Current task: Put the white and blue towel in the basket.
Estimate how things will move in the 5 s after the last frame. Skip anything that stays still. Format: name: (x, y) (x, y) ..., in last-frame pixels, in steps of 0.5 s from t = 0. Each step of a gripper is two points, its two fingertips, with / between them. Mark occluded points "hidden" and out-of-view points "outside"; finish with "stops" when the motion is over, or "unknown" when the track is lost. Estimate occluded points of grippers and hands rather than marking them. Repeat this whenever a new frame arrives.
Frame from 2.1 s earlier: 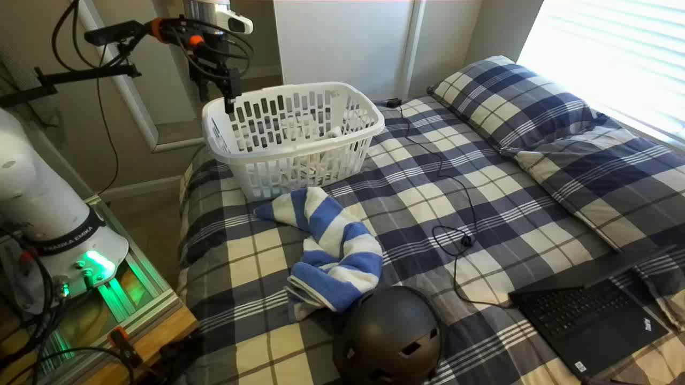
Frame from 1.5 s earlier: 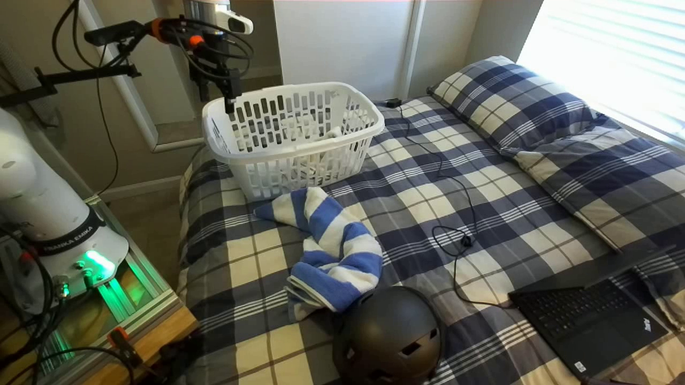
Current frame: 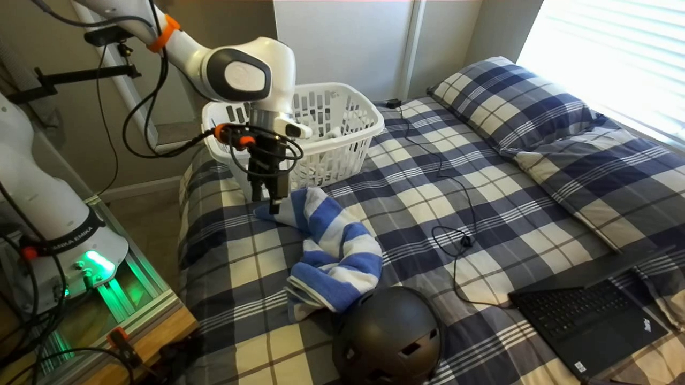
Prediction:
white and blue striped towel: (330, 248) (330, 248) (330, 248) (330, 248) (330, 248) (330, 248) (330, 249) (330, 249) (330, 248) (333, 245) (341, 240)
gripper: (274, 213)/(257, 201) (302, 225)/(283, 217) (305, 224)/(285, 217) (318, 242)/(294, 235) (327, 258)/(302, 252) (327, 271)/(305, 266) (317, 282)/(309, 280) (318, 274)/(318, 274) (321, 262)/(321, 262) (346, 221)/(346, 221) (350, 178)/(350, 178)

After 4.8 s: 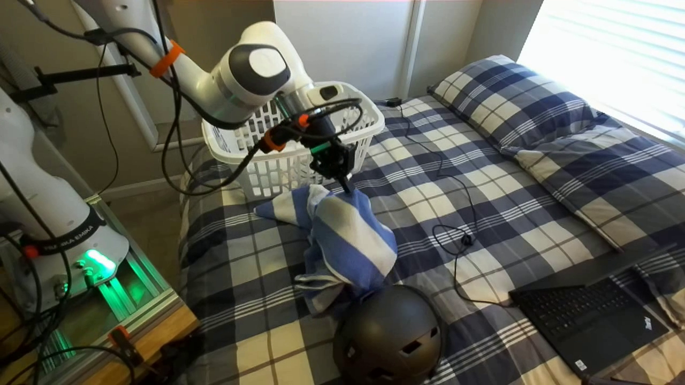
white and blue striped towel: (338, 242) (345, 238) (349, 245) (350, 250) (350, 252) (350, 252) (350, 251) (348, 247) (342, 236) (347, 214) (364, 179)
gripper: (351, 192)/(351, 192) (347, 171)/(347, 171) (342, 204)/(342, 204) (344, 228)/(337, 226) (361, 228)/(340, 223) (359, 236)/(331, 228) (352, 244)/(335, 240) (342, 231)/(337, 230) (350, 196)/(346, 196) (338, 182)/(334, 182) (349, 164)/(346, 164)

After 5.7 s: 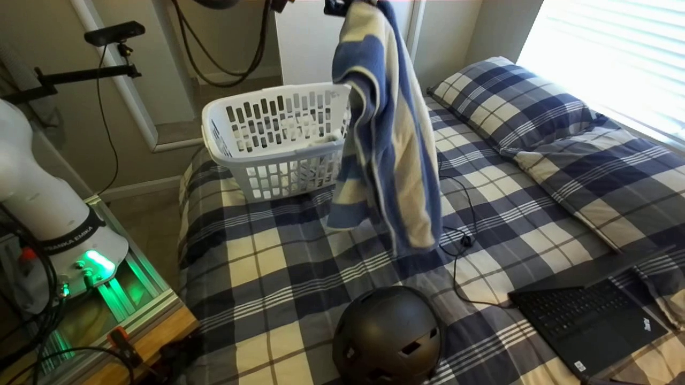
white and blue striped towel: (386, 133) (371, 101) (360, 98) (349, 103) (341, 116) (343, 131) (344, 144) (347, 149) stops
gripper: (384, 11)/(380, 16) outside outside outside outside (268, 49)/(264, 50) (289, 93)/(276, 94) (305, 115)/(281, 111) (310, 79)/(286, 70) (312, 77)/(288, 68) (314, 97)/(291, 84)

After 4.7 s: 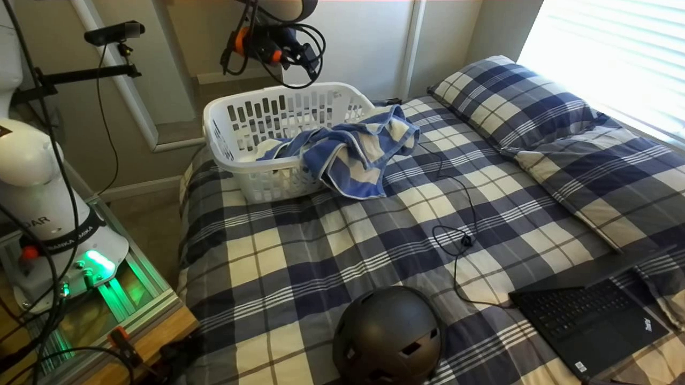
white and blue striped towel: (347, 150) (347, 150) (347, 150) (347, 150) (347, 151) (347, 150) (346, 143) (346, 136) (329, 129) (302, 131) (286, 137)
gripper: (312, 78)/(288, 69) (318, 109)/(295, 95) (339, 135)/(320, 116) (349, 143)/(333, 123) (350, 149)/(336, 130) (346, 146)/(339, 137) (340, 128)/(335, 124) (325, 97)/(319, 94) (288, 88)/(281, 86) (249, 99)/(243, 97) (231, 119)/(219, 113)

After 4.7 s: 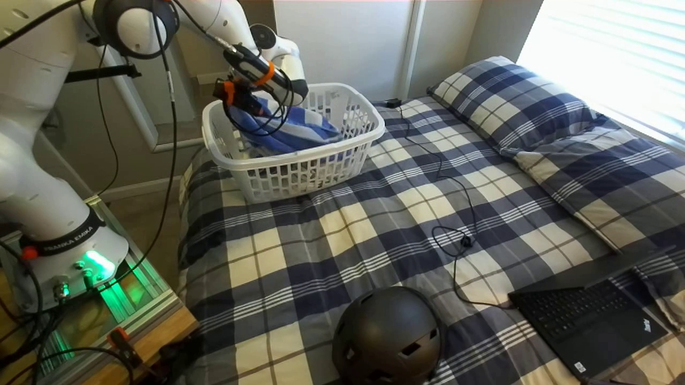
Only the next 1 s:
gripper: (233, 109)/(227, 106) (251, 111)/(232, 104) (293, 81)/(265, 74)

